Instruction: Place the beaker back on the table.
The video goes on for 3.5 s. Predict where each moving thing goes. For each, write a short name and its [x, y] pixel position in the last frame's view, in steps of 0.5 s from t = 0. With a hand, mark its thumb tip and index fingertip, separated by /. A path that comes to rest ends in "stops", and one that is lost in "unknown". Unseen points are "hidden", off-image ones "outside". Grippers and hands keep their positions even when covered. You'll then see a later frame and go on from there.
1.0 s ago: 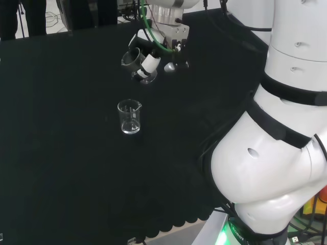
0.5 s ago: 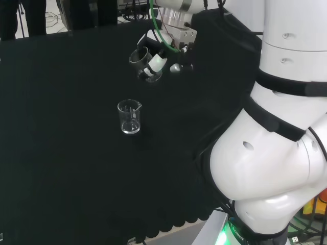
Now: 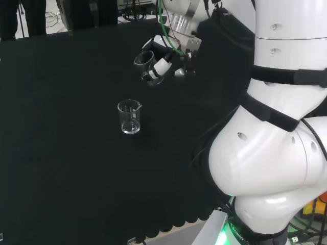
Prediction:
clear glass beaker: [149, 68] [145, 78] [145, 82] [152, 85] [151, 88] [156, 88] [154, 88] [151, 89]
five-fingered robot hand: [144, 78]/[143, 53] [141, 88]/[139, 63] [141, 91]/[139, 68] [147, 93]/[147, 71] [145, 95]/[146, 75] [151, 95]/[151, 74] [148, 91]/[145, 68] [146, 87]/[139, 63]

